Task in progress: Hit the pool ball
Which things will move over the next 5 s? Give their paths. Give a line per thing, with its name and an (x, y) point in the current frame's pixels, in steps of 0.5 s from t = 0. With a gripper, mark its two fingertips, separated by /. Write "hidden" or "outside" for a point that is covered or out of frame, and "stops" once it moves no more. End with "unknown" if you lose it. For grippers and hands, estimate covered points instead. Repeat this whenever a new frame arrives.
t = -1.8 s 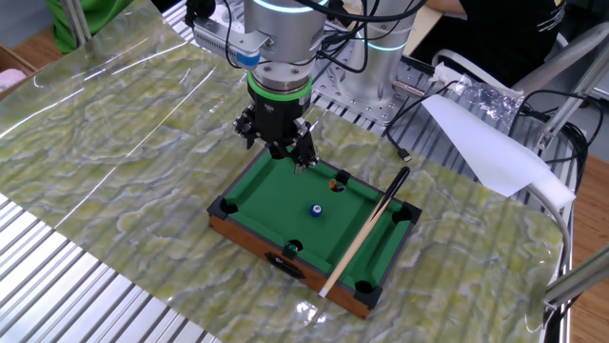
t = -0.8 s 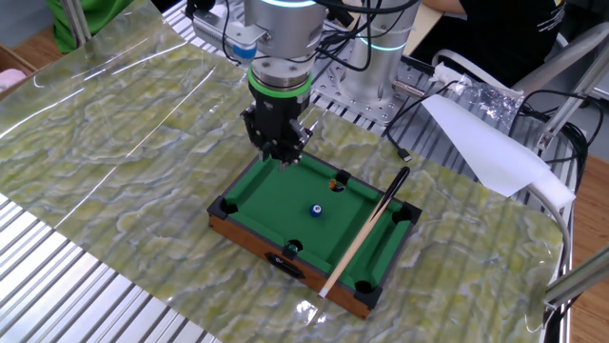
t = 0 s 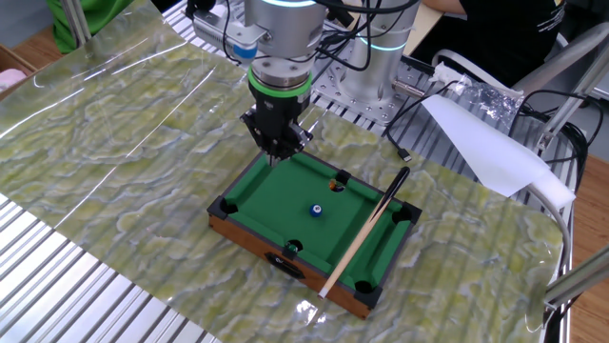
gripper: (271, 166)/(271, 166) (272, 166)/(272, 166) (277, 164)/(277, 164) (282, 165)/(282, 165) (313, 157)/(313, 157) (345, 157)/(345, 157) (351, 155)/(351, 155) (351, 159)/(351, 159) stops

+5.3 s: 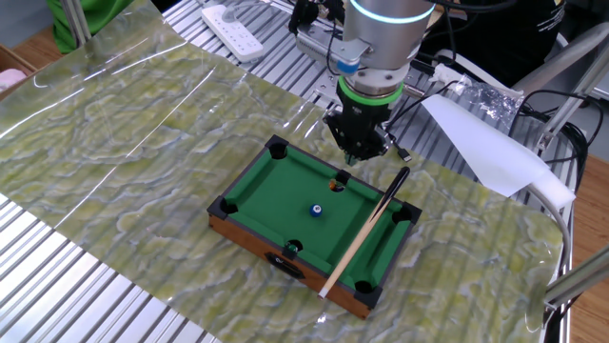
gripper: (351, 163)/(351, 163) (351, 164)/(351, 164) (351, 163)/(351, 163) (351, 163)/(351, 163) (361, 166)/(361, 166) (378, 160)/(378, 160) (392, 158)/(392, 158) (401, 159)/(401, 159) (407, 162)/(398, 157) (408, 167)/(399, 162) (408, 169)/(399, 164)

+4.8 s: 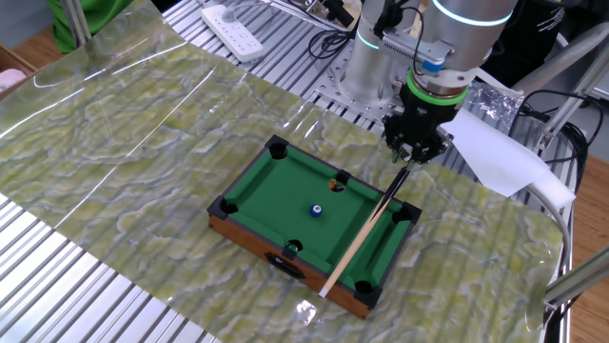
gripper: (408, 169)/(399, 164) (407, 172)/(399, 166) (411, 179)/(395, 169) (414, 179)/(397, 168) (414, 181)/(398, 171) (413, 184)/(397, 174) (408, 186)/(392, 176) (406, 190)/(390, 179) stops

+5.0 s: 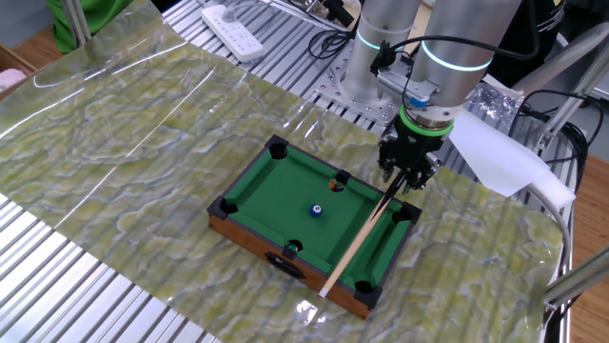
wooden pool cue: (366, 230) (365, 228) (363, 227) (362, 226) (362, 225) (362, 220) (362, 214) (362, 209) (362, 204) (363, 195) (367, 188)
gripper: (405, 193)/(389, 183) (400, 191)/(394, 186) (400, 190)/(394, 186) (400, 190)/(394, 186) (401, 187)/(394, 183) (402, 183)/(396, 179) (404, 181)/(398, 176) (410, 171)/(404, 166) (415, 168)/(409, 163) (416, 156)/(410, 150) (425, 154)/(419, 149)

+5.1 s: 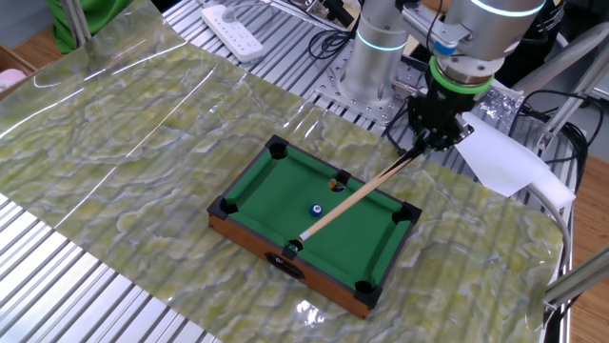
wooden pool cue: (368, 187) (368, 188) (367, 187) (367, 187) (366, 186) (366, 186) (364, 179) (366, 175) (378, 166) (389, 156) (396, 154)
gripper: (425, 153)/(419, 147) (426, 154)/(419, 148) (425, 153)/(419, 147) (426, 153)/(420, 147) (425, 153)/(419, 148) (426, 153)/(420, 147) (426, 148)/(420, 142) (430, 142)/(424, 136) (443, 136)/(438, 130) (455, 130)/(450, 124) (464, 132)/(459, 126)

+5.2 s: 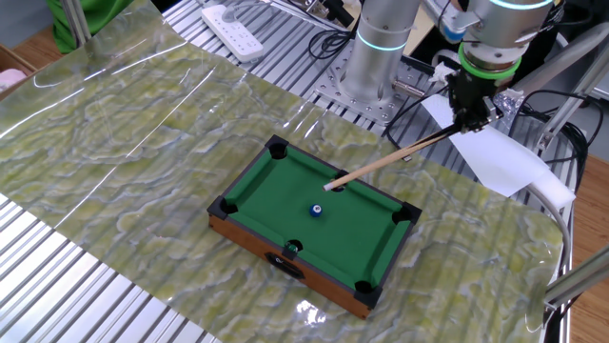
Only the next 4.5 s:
wooden pool cue: (398, 154) (412, 157) (413, 156) (413, 157) (412, 158) (407, 162) (406, 162) (405, 164) (403, 166) (402, 168)
gripper: (464, 132)/(459, 125) (475, 134)/(471, 127) (478, 134)/(474, 127) (478, 133)/(474, 127) (476, 134)/(471, 128) (471, 137)/(466, 131) (470, 138)/(466, 132) (470, 140)/(465, 133) (468, 140)/(463, 134) (465, 142)/(461, 136)

